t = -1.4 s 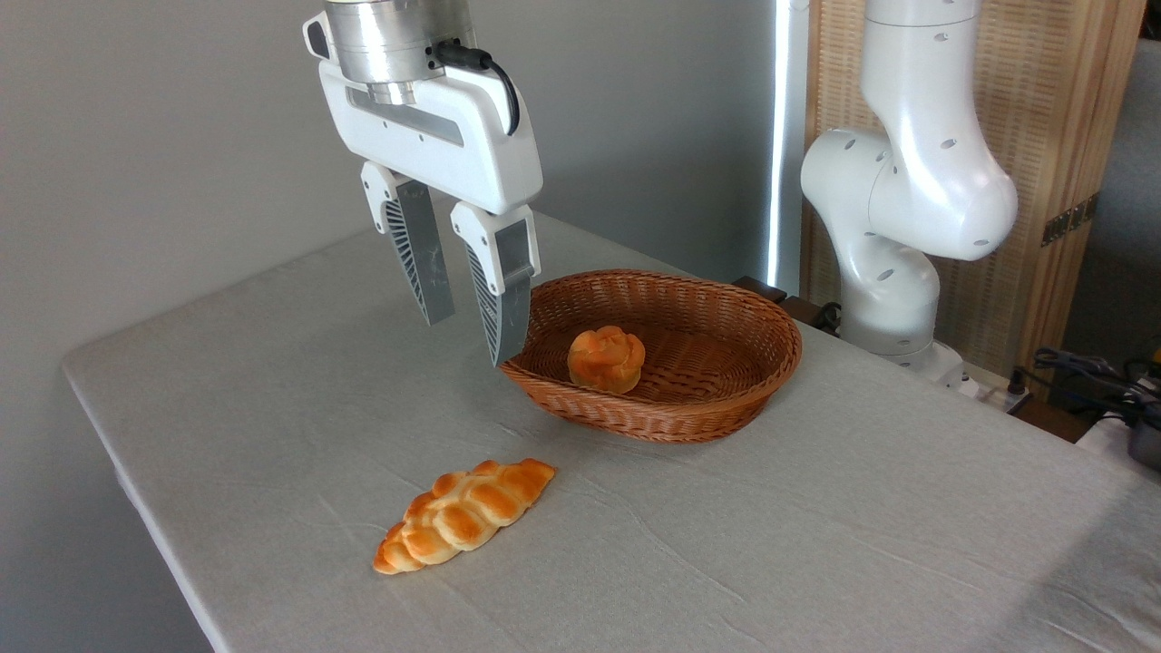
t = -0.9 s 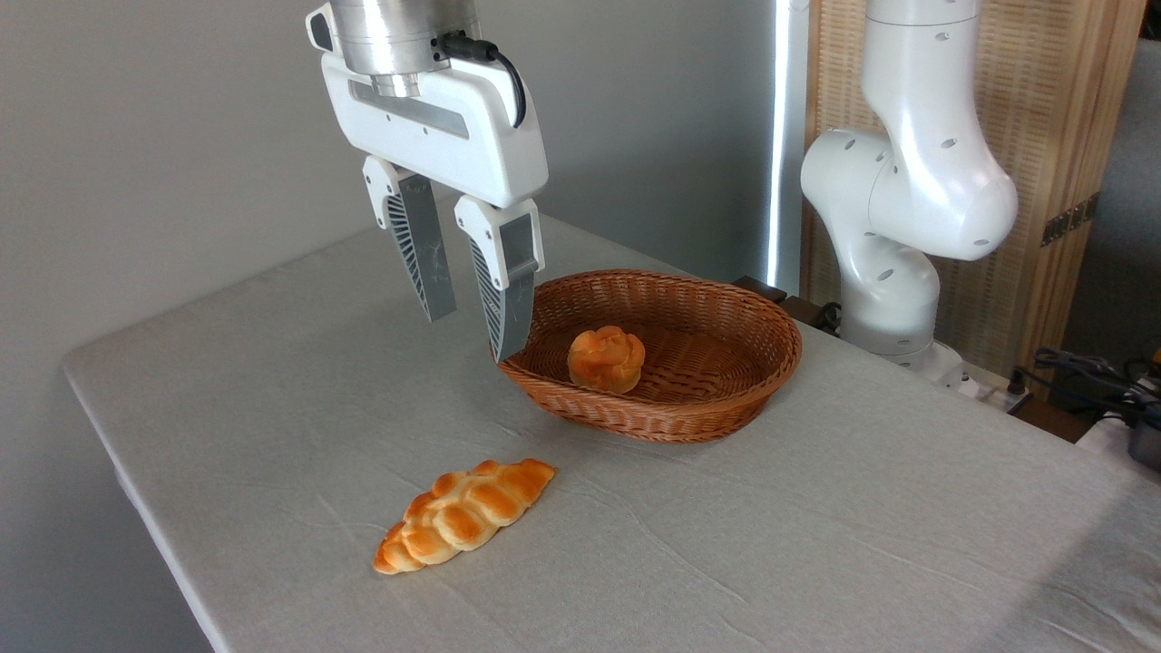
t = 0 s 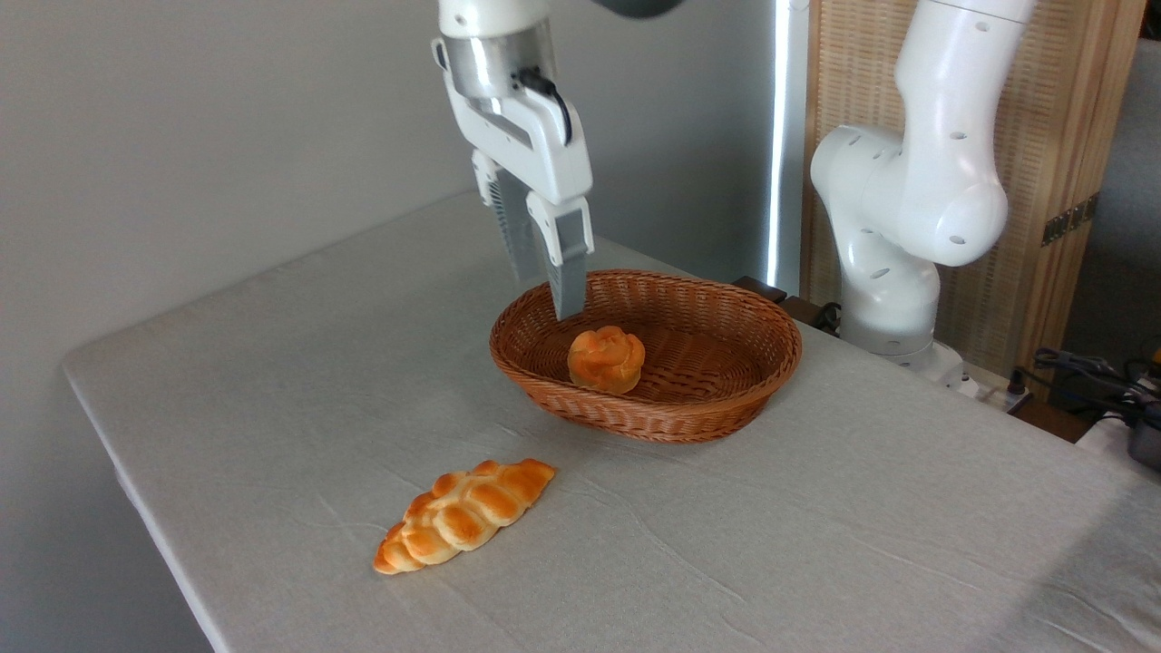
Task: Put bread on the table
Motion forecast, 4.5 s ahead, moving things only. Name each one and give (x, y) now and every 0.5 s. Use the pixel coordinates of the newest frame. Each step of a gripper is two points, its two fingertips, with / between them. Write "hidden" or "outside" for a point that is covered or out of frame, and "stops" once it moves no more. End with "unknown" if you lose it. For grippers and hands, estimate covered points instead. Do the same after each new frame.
round orange bread bun: (606, 359) (606, 359) (606, 361) (604, 361) (532, 376) (442, 395) (401, 414) (398, 460) stops
robot gripper: (530, 285)/(570, 314) (584, 330)/(617, 359) (594, 342)/(623, 373) (599, 352)/(615, 365) (529, 366)/(541, 377) (439, 380)/(451, 395) (397, 384)/(411, 407) (396, 367)/(421, 416) (402, 336)/(445, 382) (423, 302)/(482, 345)

